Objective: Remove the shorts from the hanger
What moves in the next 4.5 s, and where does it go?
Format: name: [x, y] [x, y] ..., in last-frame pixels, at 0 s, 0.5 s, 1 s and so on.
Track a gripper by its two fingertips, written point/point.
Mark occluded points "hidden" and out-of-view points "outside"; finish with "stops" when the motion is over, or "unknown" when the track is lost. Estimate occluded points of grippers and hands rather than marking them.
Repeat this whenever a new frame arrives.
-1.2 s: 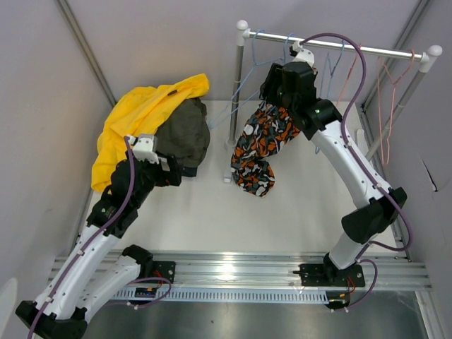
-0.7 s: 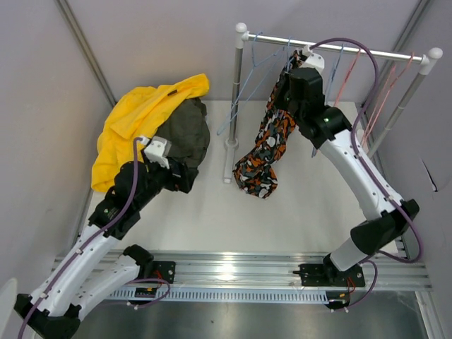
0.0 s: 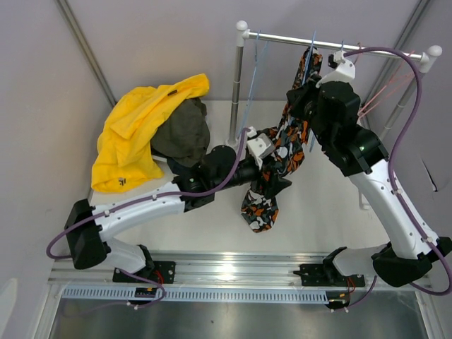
orange camouflage shorts: [280, 148] [282, 150] [278, 155] [273, 171] [237, 183] [178, 147] [161, 119] [158, 129] stops
blue wire hanger: [302, 95] [305, 97] [315, 94] [325, 109] [316, 92] [311, 96] [305, 89] [302, 90] [305, 91] [308, 92]
robot's left gripper: [275, 161]/[291, 182] [279, 182]/[279, 182] [273, 197]/[273, 197] [268, 159]/[268, 159] [232, 173]/[232, 173] [162, 85]/[162, 85] [130, 9]/[130, 9] [164, 103]/[186, 99] [121, 109]/[152, 105] [134, 172]/[161, 174]
robot's right gripper: [290, 92]/[290, 92] [299, 93]/[299, 93] [312, 87]/[312, 87] [322, 100]/[322, 100] [299, 80]/[299, 80] [291, 91]/[310, 104] [291, 125]/[312, 137] [292, 131]/[312, 143] [299, 136]/[321, 146] [317, 168]/[339, 170]

